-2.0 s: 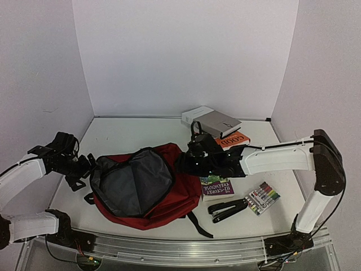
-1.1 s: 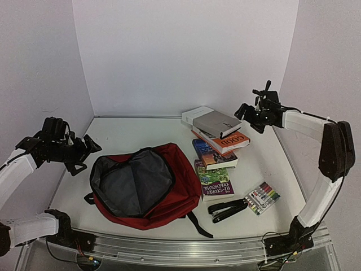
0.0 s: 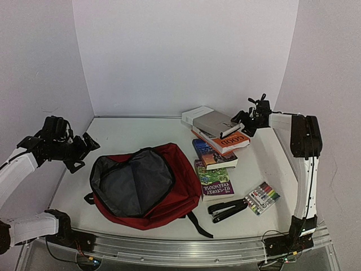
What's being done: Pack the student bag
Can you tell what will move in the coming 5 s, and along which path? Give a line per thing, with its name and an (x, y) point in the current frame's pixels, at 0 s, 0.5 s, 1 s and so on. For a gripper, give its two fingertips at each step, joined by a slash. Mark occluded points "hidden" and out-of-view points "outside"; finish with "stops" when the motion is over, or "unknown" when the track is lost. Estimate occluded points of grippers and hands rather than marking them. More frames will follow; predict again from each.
grey and white book: (211, 121) (209, 121) (207, 121) (206, 127) (204, 136) (199, 149) (199, 149) (198, 149) (197, 148) (193, 145) (191, 129)
robot's left gripper: (84, 163)/(99, 146) (86, 166)/(101, 150) (86, 166)/(101, 150) (85, 164)/(100, 148) (81, 167)/(96, 150) (81, 167)/(96, 151) (83, 170)/(98, 153) (83, 170)/(97, 153) (84, 170)/(99, 154) (85, 170)/(99, 154) (88, 170)/(102, 155)
robot's right gripper: (233, 120)/(243, 131) (232, 118)/(237, 126) (232, 118)/(235, 124) (236, 103)/(239, 109) (227, 105)/(230, 111) (235, 117)/(244, 123) (229, 147)/(242, 158) (221, 151)/(232, 161) (216, 149)/(223, 157) (214, 145)/(218, 150) (212, 135)/(215, 138)

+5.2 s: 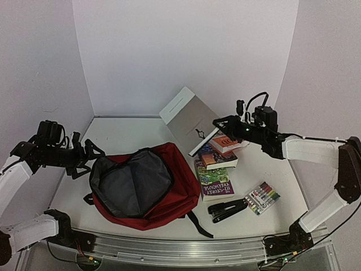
grey and white book: (190, 121) (184, 123) (175, 133) (162, 146) (154, 154) (150, 156) (137, 142) (120, 142) (106, 150) (104, 162) (101, 171)
robot's left gripper: (90, 169)/(104, 154) (104, 147)/(110, 134) (120, 147)/(123, 135) (125, 147)/(127, 136) (126, 146)/(126, 137) (124, 148)/(124, 145) (116, 141)/(117, 137) (98, 140)/(100, 134) (80, 148)/(83, 141) (79, 160)/(82, 154) (76, 170)/(80, 163)
robot's right gripper: (214, 123)/(217, 126) (219, 115)/(222, 118) (215, 127)/(216, 130) (207, 135)/(207, 138) (197, 141)/(198, 144) (192, 144)/(195, 149) (193, 138)/(202, 146) (186, 163)/(198, 167) (162, 183)/(173, 184) (165, 169)/(166, 169) (166, 157)/(167, 157)

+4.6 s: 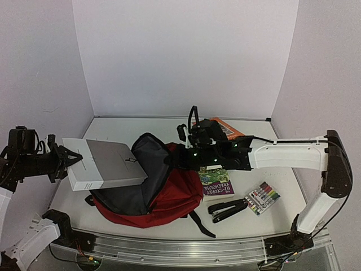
grey and white book: (104, 164) (100, 172) (110, 176) (120, 174) (130, 171) (141, 170) (149, 169) (152, 172) (154, 174) (158, 176) (168, 177)
red backpack: (147, 183) (148, 181) (148, 179) (149, 178) (150, 176) (152, 175) (153, 175) (153, 175) (153, 176) (155, 177) (159, 179)
purple and green Treehouse book: (214, 180) (214, 180) (214, 180) (215, 180) (215, 180) (217, 180) (218, 181) (218, 181) (218, 181) (220, 181) (225, 181)
robot's left gripper: (78, 164)/(82, 157) (76, 171)/(79, 165) (89, 174)/(91, 168) (99, 173)/(100, 167) (107, 169)/(109, 164) (121, 170)/(123, 165) (128, 167)/(130, 163) (136, 167)/(139, 162) (111, 172)/(126, 163) (116, 183)/(127, 177) (137, 183)/(143, 180)
robot's right gripper: (166, 161)/(167, 161) (165, 156)/(165, 156) (160, 149)/(161, 149) (159, 149)/(160, 149) (156, 147)/(156, 147) (153, 143)/(154, 143) (154, 143)/(154, 143) (154, 143)/(155, 143) (158, 146)/(159, 147) (159, 147)/(160, 147) (161, 151)/(161, 151)

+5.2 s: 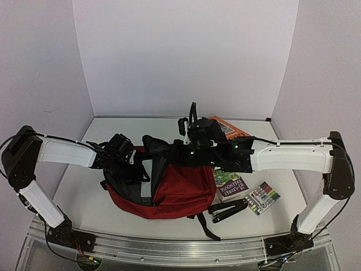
orange Good Morning book: (221, 134) (221, 134) (221, 134) (221, 134) (221, 134) (221, 134) (220, 133) (219, 131) (223, 124) (231, 132) (235, 148)
robot's left gripper: (143, 182)/(149, 180) (126, 172)/(139, 167) (115, 171)/(133, 162) (113, 169)/(131, 159) (114, 168)/(130, 155) (119, 167)/(135, 154) (124, 170)/(140, 157) (125, 169)/(141, 156) (118, 164)/(132, 150) (111, 163)/(124, 149) (106, 169)/(119, 155)
robot's right gripper: (165, 154)/(165, 154) (194, 174)/(196, 175) (193, 176)/(209, 184) (222, 136)/(241, 148) (242, 132)/(255, 145) (234, 138)/(245, 152) (232, 134)/(238, 146) (234, 131)/(236, 138) (239, 115)/(239, 121) (252, 120)/(253, 126) (253, 158)/(256, 167)

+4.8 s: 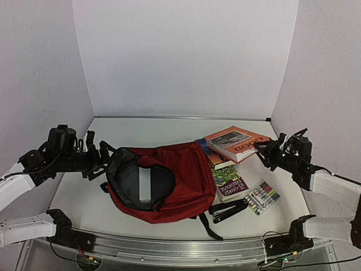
orange Good Morning book: (237, 145) (234, 151) (233, 151) (233, 147) (234, 144) (237, 137) (244, 112) (232, 106) (206, 118) (184, 128) (176, 131)
robot's left gripper: (107, 168)/(121, 154) (106, 170)/(119, 156) (104, 171)/(117, 157) (105, 172)/(119, 158) (105, 173)/(120, 160) (105, 171)/(120, 157) (105, 166)/(119, 152) (125, 148)/(138, 136) (143, 137)/(152, 125) (145, 134)/(153, 122) (146, 131)/(149, 124)
robot's right gripper: (255, 144)/(257, 151) (252, 159)/(255, 168) (248, 161)/(251, 171) (246, 158)/(247, 170) (247, 153)/(247, 165) (247, 151)/(246, 158) (257, 127)/(256, 131) (256, 112)/(256, 116) (236, 114)/(236, 118) (220, 121)/(219, 125) (212, 124)/(211, 128)

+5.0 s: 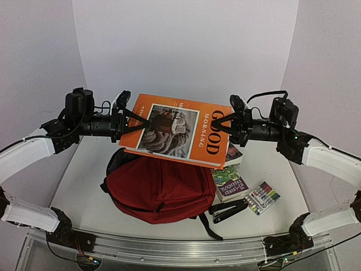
orange Good Morning book: (176, 131) (172, 136) (150, 131) (120, 121) (109, 120) (107, 123) (106, 127) (110, 140) (114, 154) (115, 168) (117, 175)
red backpack: (161, 182) (161, 182) (161, 182) (161, 182) (161, 182) (161, 182) (161, 182) (162, 179) (162, 175) (164, 176) (164, 178)
robot's left gripper: (146, 131)/(149, 124) (143, 137)/(144, 132) (123, 133)/(125, 127) (97, 128)/(98, 122) (83, 126)/(84, 119) (83, 130)/(85, 123) (82, 133)/(84, 126) (82, 127)/(83, 121) (85, 156)/(87, 150) (86, 173)/(88, 166) (92, 179)/(95, 173)
robot's right gripper: (212, 124)/(211, 128) (207, 122)/(208, 134) (212, 129)/(223, 141) (169, 146)/(190, 148) (110, 195)/(134, 185) (111, 199)/(129, 189) (131, 183)/(131, 183) (176, 150)/(177, 150) (177, 142)/(177, 142) (177, 134)/(178, 135) (188, 172)/(193, 174)

